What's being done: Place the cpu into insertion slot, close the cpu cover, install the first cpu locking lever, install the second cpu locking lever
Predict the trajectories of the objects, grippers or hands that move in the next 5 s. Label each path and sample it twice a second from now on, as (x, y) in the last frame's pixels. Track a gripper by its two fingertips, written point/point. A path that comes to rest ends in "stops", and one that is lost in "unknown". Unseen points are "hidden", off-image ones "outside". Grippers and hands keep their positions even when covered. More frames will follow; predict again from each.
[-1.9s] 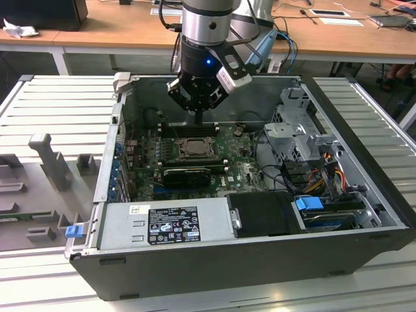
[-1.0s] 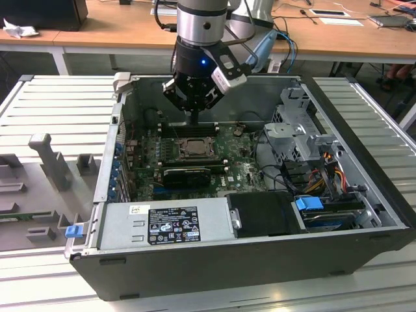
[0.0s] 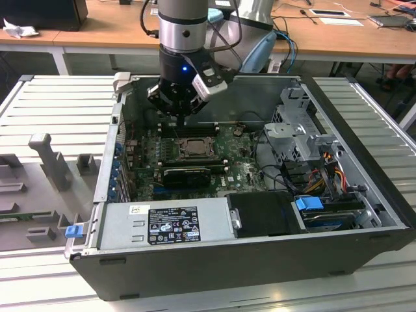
metal CPU locking lever: (174, 129) (174, 129) (174, 129) (174, 129) (174, 129) (174, 129) (174, 129) (174, 129) (178, 130) (183, 131) (187, 132)
gripper: (181, 130)/(180, 130) (170, 131)/(170, 131) (164, 132)/(163, 132) (161, 131)/(161, 131) (162, 129)/(161, 129) (162, 127)/(161, 127) (162, 126)/(161, 126) (162, 126)/(162, 126) (166, 125)/(165, 125) (170, 125)/(170, 125) (176, 125)/(176, 125)

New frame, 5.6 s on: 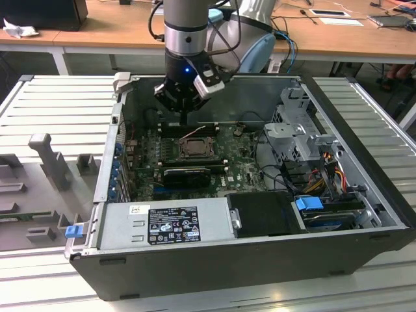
gripper: (185, 125)/(185, 125) (189, 125)/(188, 125) (189, 125)/(188, 125) (189, 128)/(189, 128) (192, 128)/(191, 128) (195, 129)/(194, 129) (197, 129)/(196, 129) (198, 130)/(197, 130) (199, 131)/(199, 131) stops

